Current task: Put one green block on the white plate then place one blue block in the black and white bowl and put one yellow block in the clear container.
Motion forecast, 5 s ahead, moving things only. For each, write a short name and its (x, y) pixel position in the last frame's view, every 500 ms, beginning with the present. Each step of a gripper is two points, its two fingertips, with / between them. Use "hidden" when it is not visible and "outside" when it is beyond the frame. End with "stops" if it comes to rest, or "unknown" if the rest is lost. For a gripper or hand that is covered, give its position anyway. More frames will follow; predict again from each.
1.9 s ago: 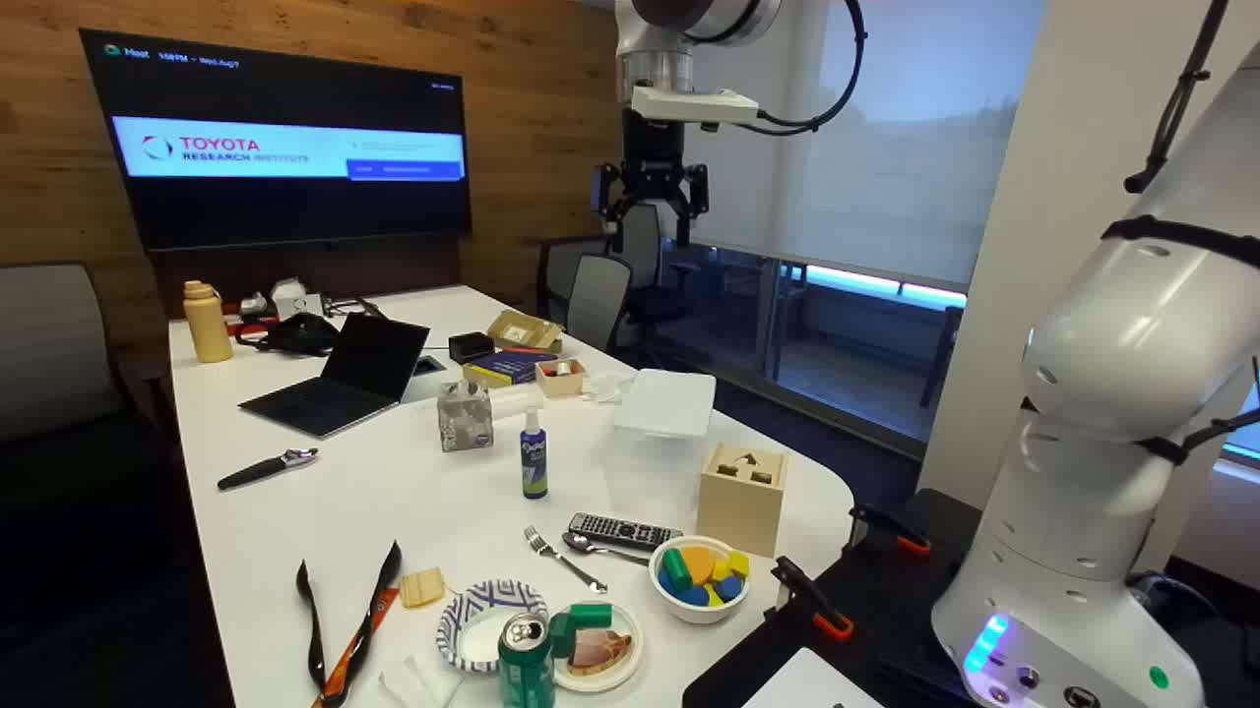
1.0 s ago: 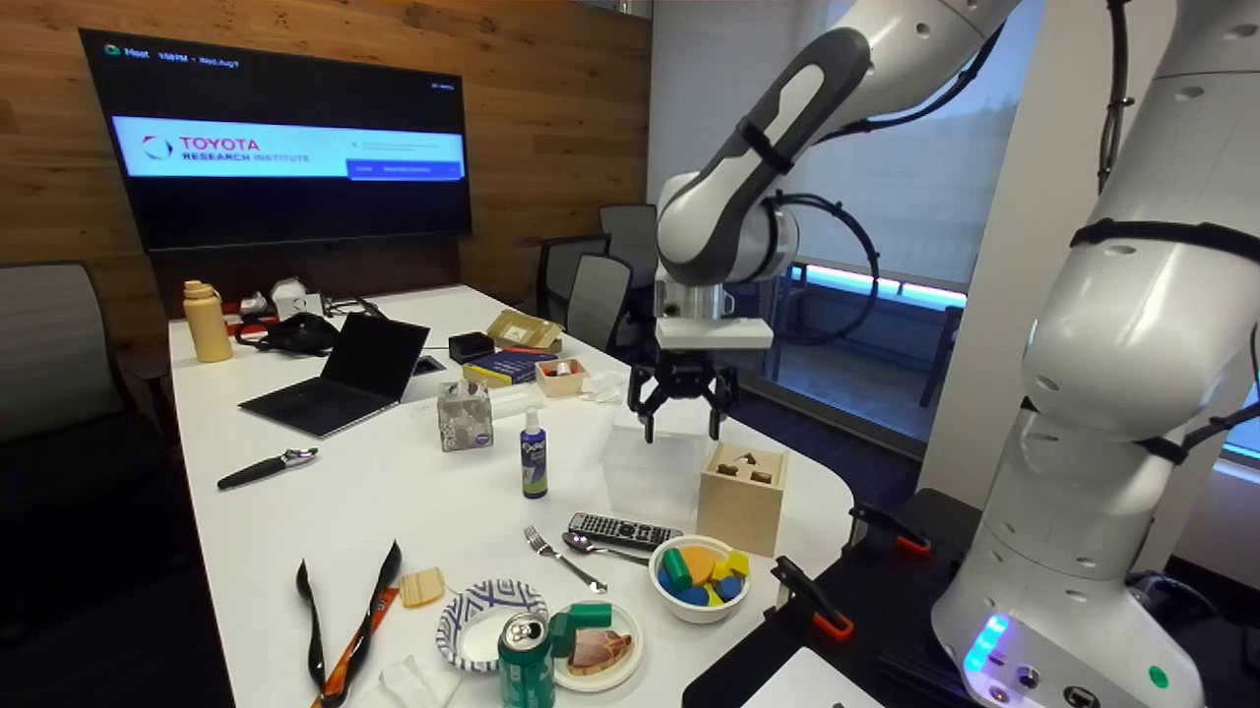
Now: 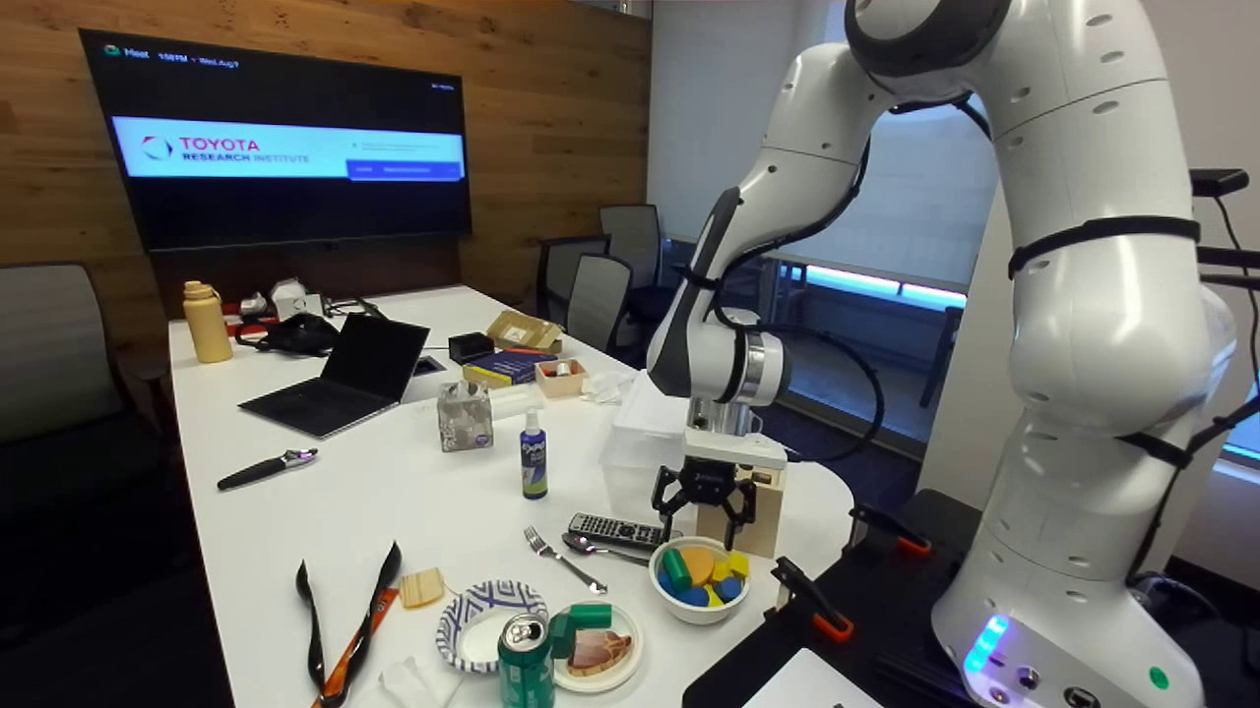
green block: (675, 568) (675, 568) (675, 567) (675, 562) (678, 557) (679, 552) (668, 545) (639, 564) (612, 600) (603, 615) (594, 629)
blue block: (695, 594) (695, 594) (696, 592) (701, 585) (706, 578) (714, 578) stops
yellow block: (730, 566) (730, 566) (730, 562) (728, 548) (732, 538) (742, 541) (750, 552) stops
white bowl: (699, 580) (699, 580) (699, 579) (701, 572) (708, 567) (719, 567) stops
gripper: (726, 546)/(670, 539) (721, 583)/(664, 573) (710, 580)/(656, 570) (704, 572)/(653, 564) (690, 571)/(669, 568) (693, 568)/(674, 566) (679, 554)/(659, 553) (647, 567)/(627, 568) (616, 625)/(595, 627) (606, 653)/(584, 654) (625, 636)/(575, 634)

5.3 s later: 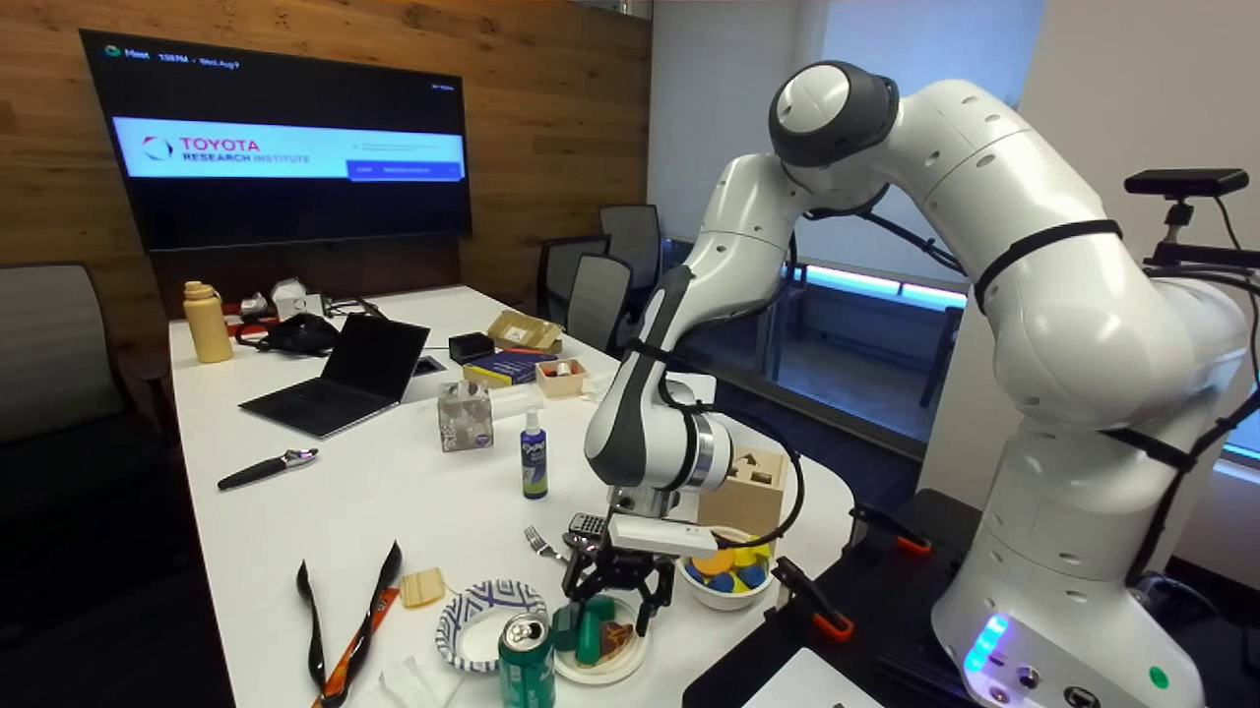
blue block: (721, 582) (721, 582) (721, 582) (721, 582) (721, 582) (720, 582) (717, 580) (709, 578) (692, 555) (646, 527) (587, 521)
gripper: (638, 631)/(580, 627) (667, 573)/(608, 567) (715, 525)/(659, 518) (738, 533)/(681, 528) (745, 559)/(689, 554) (745, 581)/(689, 574) (734, 585)/(698, 579) (723, 583)/(703, 579) (707, 558)/(687, 555) (656, 525)/(636, 527) (585, 520)/(567, 525)

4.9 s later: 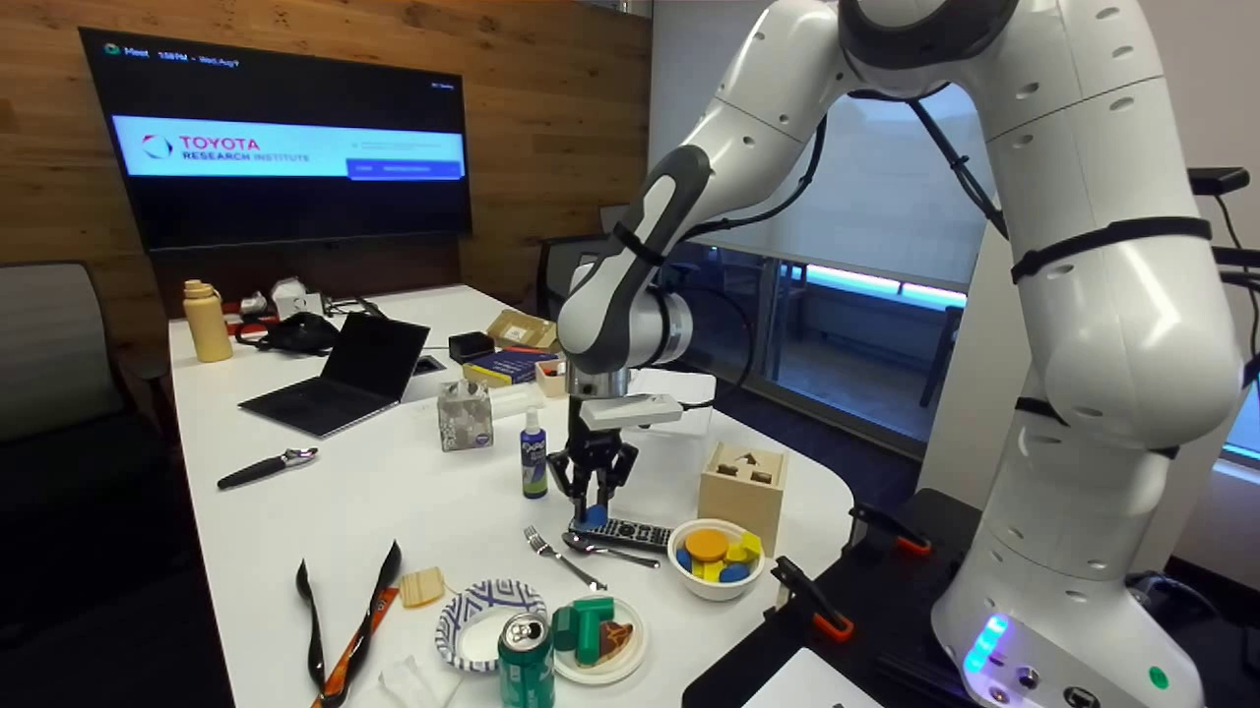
blue block: (595, 515) (566, 537) (537, 559) (507, 585) (476, 643) stops
gripper: (603, 515)/(584, 519) (552, 560)/(536, 566) (533, 590)/(519, 595) (525, 586)/(501, 594) (553, 564)/(512, 575) (603, 537)/(553, 545) (664, 534)/(607, 537) (726, 510)/(669, 508) (747, 522)/(694, 520) (756, 551)/(703, 549) (747, 561)/(697, 559)

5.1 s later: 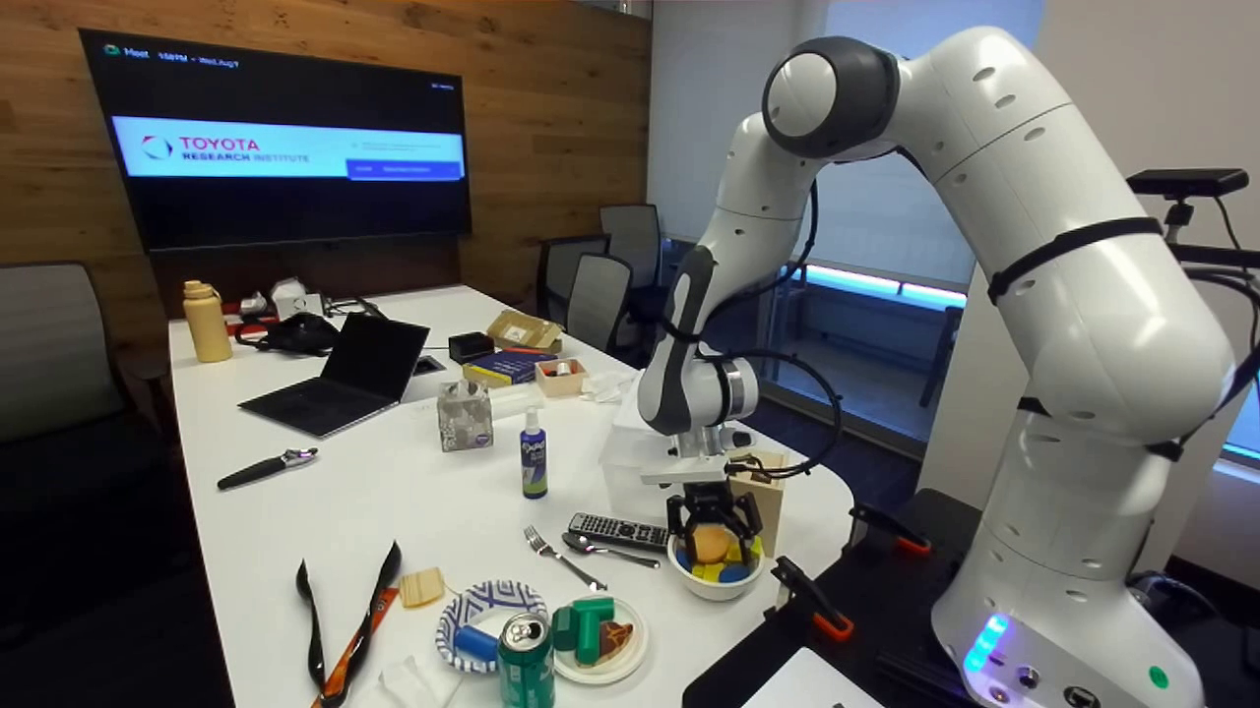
gripper: (746, 562)/(696, 560) (748, 566)/(699, 564) (739, 575)/(708, 573) (725, 578)/(721, 577) (722, 576)/(721, 576) (716, 557)/(715, 557) (738, 548)/(707, 546) (773, 535)/(721, 532) (784, 541)/(733, 535) (779, 556)/(751, 552) (774, 558)/(759, 556)

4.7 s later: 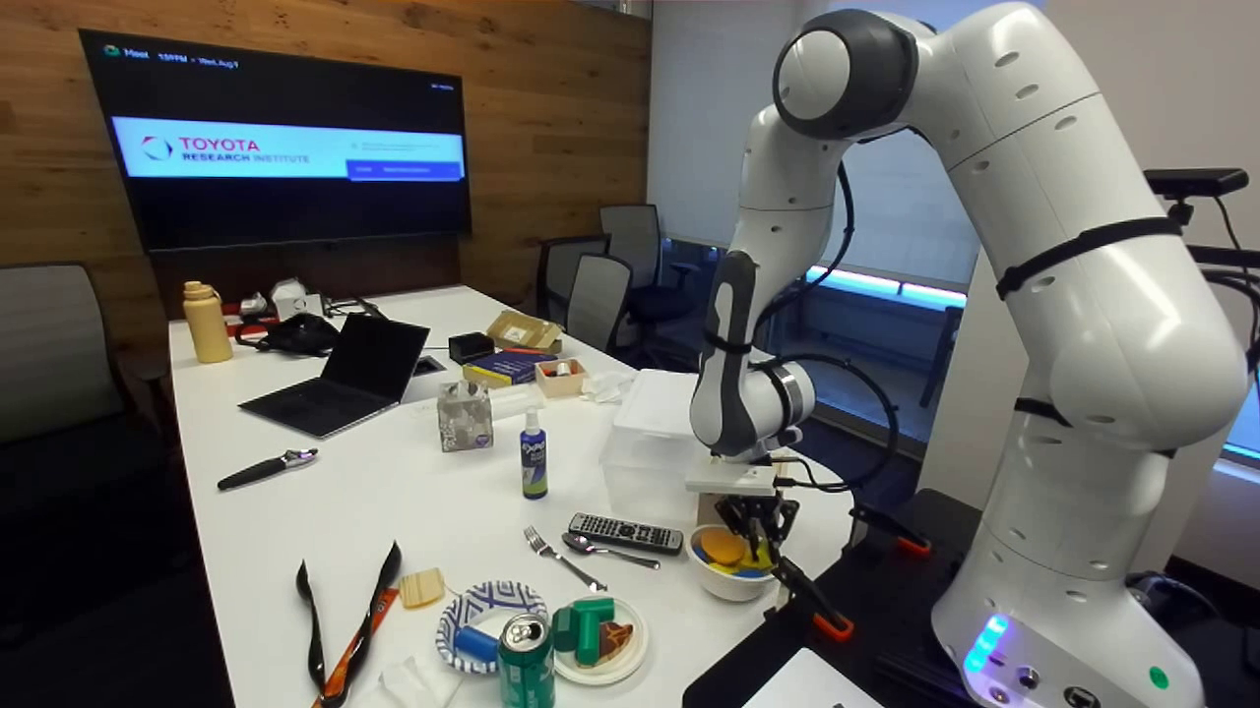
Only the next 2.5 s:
yellow block: (756, 557) (751, 553) (730, 502) (703, 449) (671, 441) (658, 484)
gripper: (775, 558)/(759, 556) (771, 554)/(756, 552) (755, 519)/(739, 517) (719, 443)/(706, 441) (684, 419)/(671, 417) (682, 434)/(652, 430)

